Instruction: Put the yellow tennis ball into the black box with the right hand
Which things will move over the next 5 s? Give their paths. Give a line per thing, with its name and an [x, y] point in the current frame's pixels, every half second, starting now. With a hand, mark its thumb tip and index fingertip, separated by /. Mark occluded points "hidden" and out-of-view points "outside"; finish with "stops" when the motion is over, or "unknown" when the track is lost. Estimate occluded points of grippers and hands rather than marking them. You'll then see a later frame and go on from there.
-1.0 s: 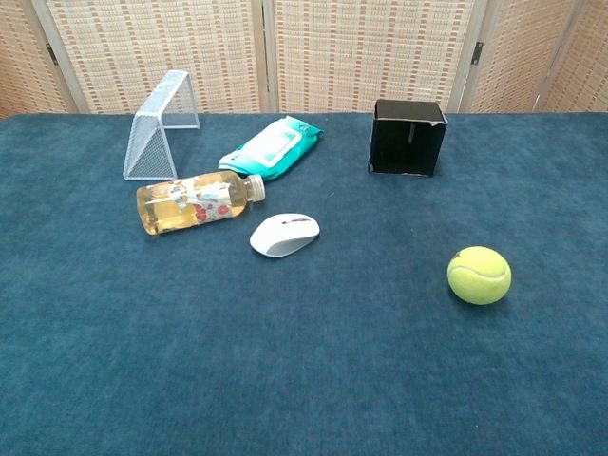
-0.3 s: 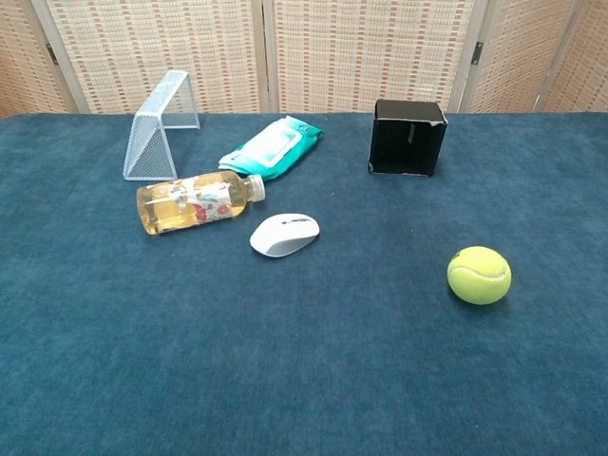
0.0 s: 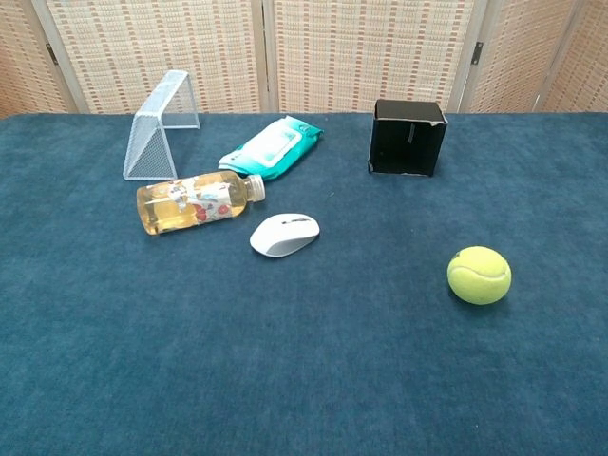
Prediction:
yellow tennis ball: [479, 276] [479, 276] [479, 275] [479, 271] [481, 252] [475, 228] [461, 207] [450, 190] [436, 178] [424, 172] [416, 166]
silver and black robot hand: outside [552, 280]/[541, 284] [503, 304]/[494, 307] [482, 300]/[475, 301] [479, 274]/[472, 276] [474, 250]/[467, 253] [464, 231]/[457, 234] [449, 218]/[443, 222] [431, 205]/[425, 211] [419, 199]/[415, 207] [412, 199]/[407, 205]

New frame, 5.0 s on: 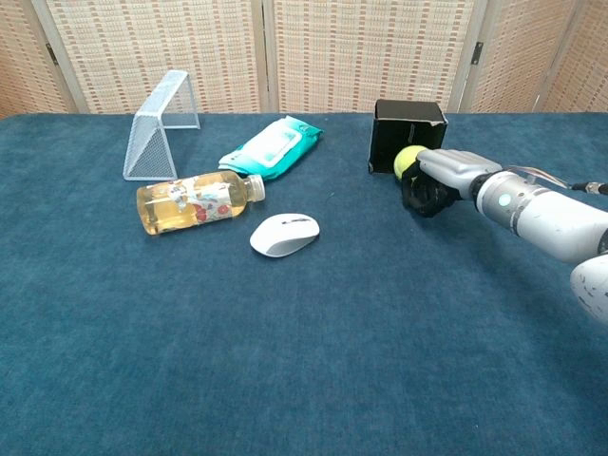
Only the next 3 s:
yellow tennis ball: [415, 165] [405, 157] [393, 145] stops
silver and black robot hand: [411, 199]/[407, 205] [412, 189]/[400, 193] [412, 180]/[392, 175] [411, 177]/[389, 172] [417, 179]/[395, 166] [448, 190]/[424, 150] [484, 198]/[453, 137]

